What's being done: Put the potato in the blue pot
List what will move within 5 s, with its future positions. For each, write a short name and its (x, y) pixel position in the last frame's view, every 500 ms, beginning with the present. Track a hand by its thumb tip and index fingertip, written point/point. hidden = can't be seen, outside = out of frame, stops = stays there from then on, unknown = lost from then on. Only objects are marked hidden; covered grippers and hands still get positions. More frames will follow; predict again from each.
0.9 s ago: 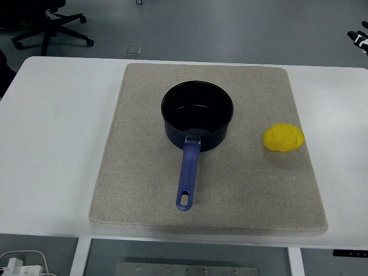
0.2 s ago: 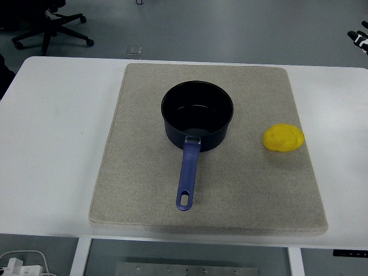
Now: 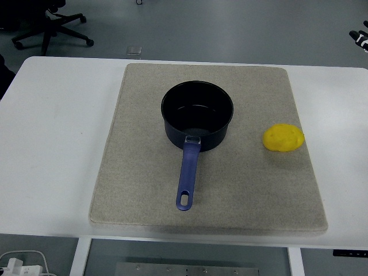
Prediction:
black and white robot hand: (350, 33)/(367, 15) (352, 27)/(367, 10) (355, 28)/(367, 11) (345, 22)/(362, 4) (324, 27)/(341, 5) (295, 63)/(303, 33) (286, 113)/(279, 77) (287, 137)/(272, 101) (286, 147)/(269, 111) (287, 151)/(270, 122) (288, 153)/(272, 128)

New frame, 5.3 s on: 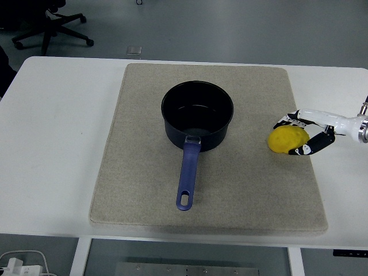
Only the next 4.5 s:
yellow potato: (288, 139) (292, 134) (310, 70) (250, 75) (201, 90) (199, 102) (207, 115) (185, 125) stops
black and white robot hand: (289, 152)/(274, 128) (292, 147)/(278, 123) (309, 86)/(295, 57) (251, 91)/(233, 64) (204, 104)/(184, 80) (200, 109)/(178, 80) (204, 110)/(180, 72) (217, 81)/(203, 38) (276, 45)/(283, 16) (306, 50)/(320, 34)

